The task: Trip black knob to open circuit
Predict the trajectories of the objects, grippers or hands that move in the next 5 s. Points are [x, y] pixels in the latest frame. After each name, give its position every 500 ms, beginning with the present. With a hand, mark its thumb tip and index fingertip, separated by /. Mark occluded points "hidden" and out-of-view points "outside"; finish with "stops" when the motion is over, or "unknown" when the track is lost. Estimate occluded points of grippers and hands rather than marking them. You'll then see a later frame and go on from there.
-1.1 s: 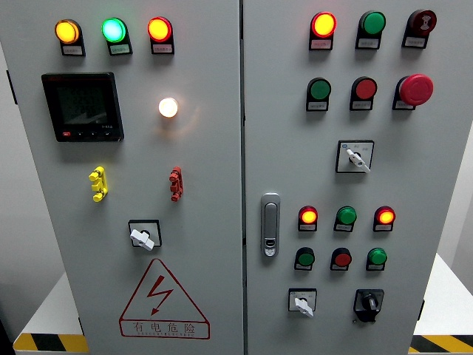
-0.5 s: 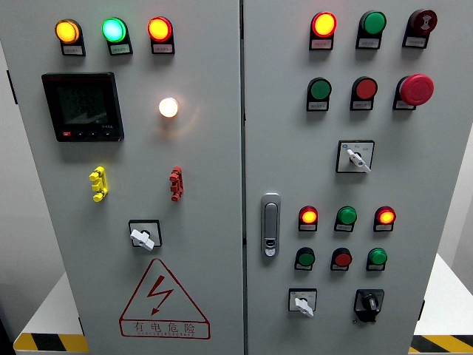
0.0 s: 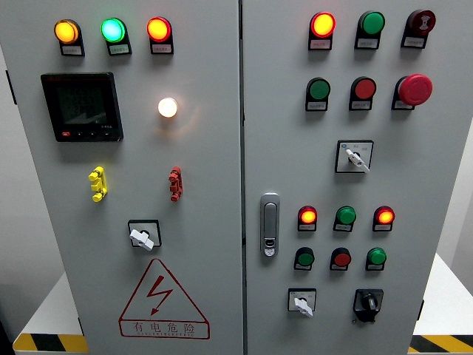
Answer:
robot hand: outside outside outside outside outside outside outside [392, 354]/[395, 350] [386, 354]/[389, 326] [380, 353]/[383, 314] [378, 354]/[380, 314]

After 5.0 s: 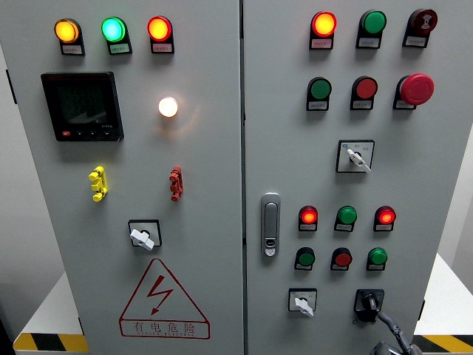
robot hand: [378, 354]/[380, 314] [374, 354]/[377, 316] [371, 354]/[373, 318] [367, 354]/[370, 318] [364, 354]/[367, 318] [364, 354]/[367, 318] [372, 354]/[374, 318] [381, 354]/[384, 321] [388, 354]/[391, 335] [392, 354]/[395, 350] outside

